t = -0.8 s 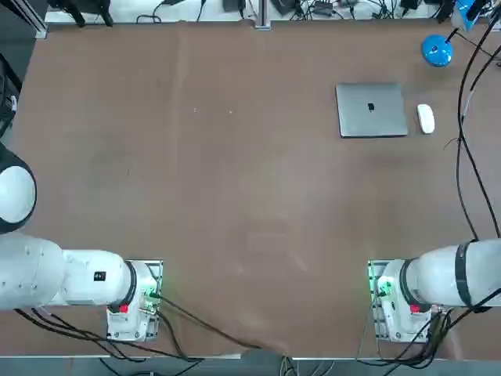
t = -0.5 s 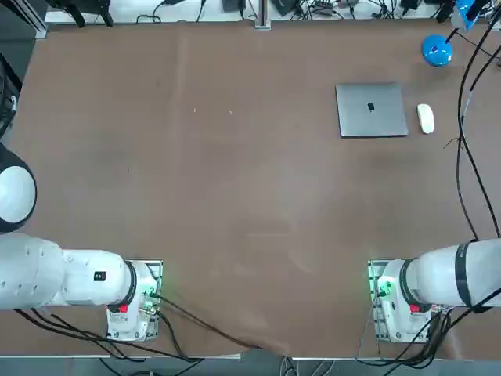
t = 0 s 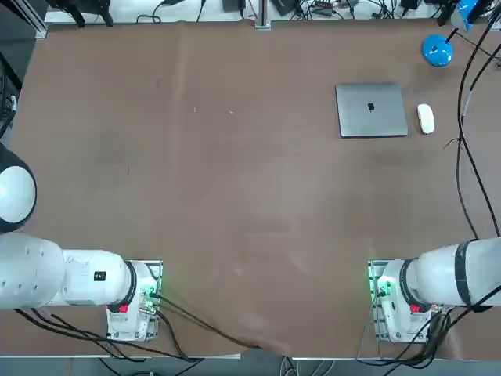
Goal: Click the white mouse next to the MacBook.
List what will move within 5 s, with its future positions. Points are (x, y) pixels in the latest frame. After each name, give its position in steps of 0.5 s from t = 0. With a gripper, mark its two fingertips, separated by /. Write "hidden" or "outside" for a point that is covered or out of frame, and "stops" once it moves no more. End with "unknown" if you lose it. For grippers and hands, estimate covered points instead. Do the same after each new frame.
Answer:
right gripper: (440, 24)/(470, 22) (453, 40)/(479, 39) (457, 58)/(475, 58) (450, 76)/(459, 77) (440, 93)/(446, 94) (431, 109)/(436, 110) (427, 117)/(432, 117) (424, 121)/(428, 122) (422, 125)/(426, 125) stops

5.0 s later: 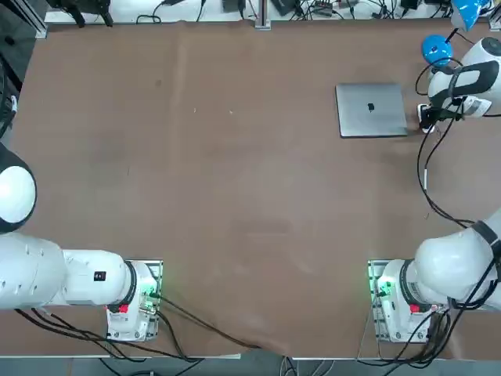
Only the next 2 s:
right gripper: (420, 127)/(425, 128) (422, 121)/(427, 121) (431, 95)/(445, 96) (439, 63)/(461, 63) (447, 32)/(476, 30)

